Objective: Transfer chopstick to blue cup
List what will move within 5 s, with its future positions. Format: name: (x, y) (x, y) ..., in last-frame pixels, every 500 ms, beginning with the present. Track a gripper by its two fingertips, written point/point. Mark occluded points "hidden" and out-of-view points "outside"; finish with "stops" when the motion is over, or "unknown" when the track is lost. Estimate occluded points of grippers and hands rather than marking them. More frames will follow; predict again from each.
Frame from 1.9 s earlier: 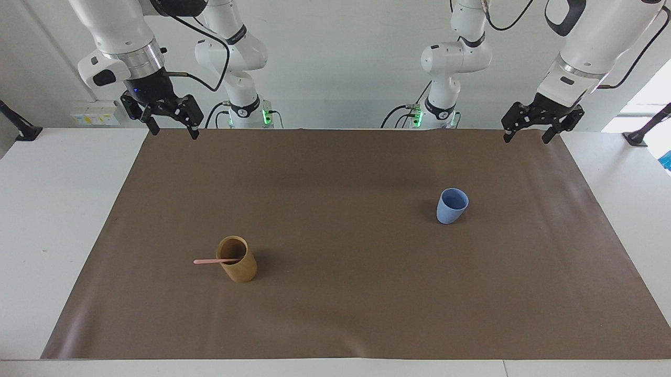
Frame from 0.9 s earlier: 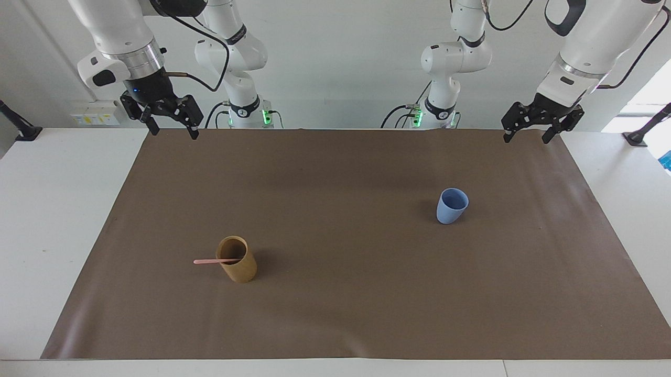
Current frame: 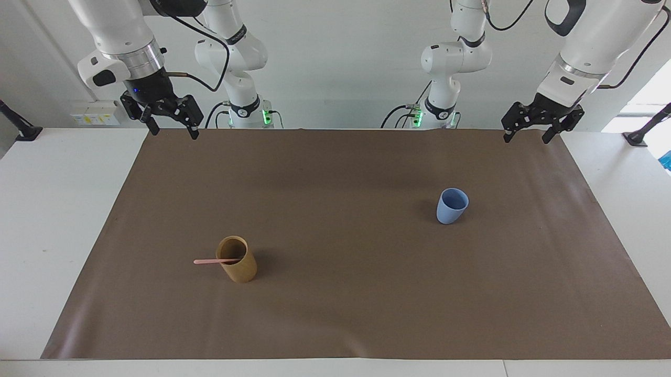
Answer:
blue cup: (452, 205) (452, 205) (452, 205) (452, 205) (452, 205) (452, 205) (451, 209) (414, 207) (365, 209) (335, 208) (335, 208)
robot's left gripper: (508, 142)/(544, 142) (508, 142)/(544, 142) (508, 142)/(544, 143) (483, 183)/(514, 183) (452, 202)/(480, 202) (457, 210)/(474, 210) (462, 212)/(463, 212) (406, 207)/(407, 207) (357, 212)/(359, 212) (345, 209)/(346, 209) (345, 209)/(346, 209)
robot's right gripper: (158, 133)/(194, 137) (157, 133)/(194, 137) (157, 133)/(194, 137) (155, 134)/(192, 138) (155, 134)/(191, 138) (156, 134)/(192, 139) (156, 134)/(192, 138) (142, 142)/(180, 145) (141, 151)/(179, 154) (152, 171)/(190, 171) (149, 201)/(187, 202)

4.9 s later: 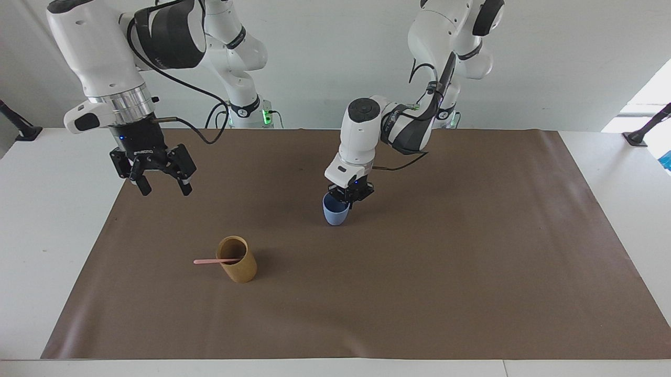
pink chopstick: (218, 261) (218, 261) (218, 261) (218, 261) (218, 261) (220, 260) (222, 257) (223, 239) (248, 215) (276, 201) (304, 192)
robot's left gripper: (345, 209)/(347, 209) (340, 209)/(357, 207) (375, 195)/(407, 191) (460, 177)/(494, 177) (508, 150)/(545, 152) (518, 137)/(555, 136) (513, 132)/(548, 131) stops
robot's right gripper: (149, 194)/(187, 194) (151, 230)/(188, 230) (173, 243)/(211, 242) (174, 261)/(211, 259) (184, 264)/(211, 262) (200, 266)/(204, 265) (199, 264)/(203, 263) (197, 237)/(202, 237) (215, 211)/(219, 210) (275, 193)/(280, 193) (295, 188)/(299, 188)

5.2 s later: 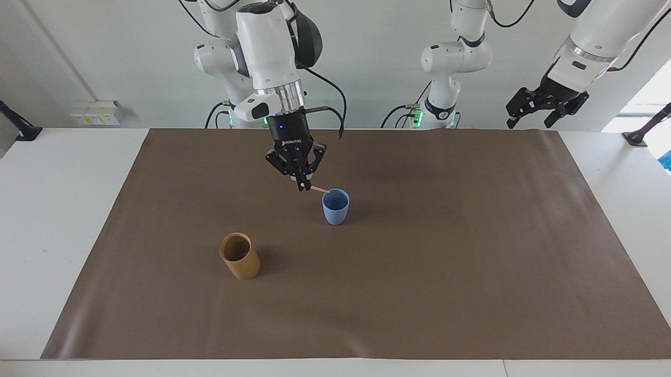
pink chopstick: (318, 188) (319, 192) (322, 197) (329, 199) (329, 206) stops
robot's right gripper: (302, 189)/(306, 189) (309, 197)/(313, 196) (319, 196)/(323, 196) (318, 199)/(324, 199) (306, 196)/(339, 191) (254, 183)/(292, 182) (179, 156)/(218, 160) (165, 132)/(202, 138) (158, 131)/(196, 135) (158, 131)/(197, 133) (163, 127)/(201, 130)

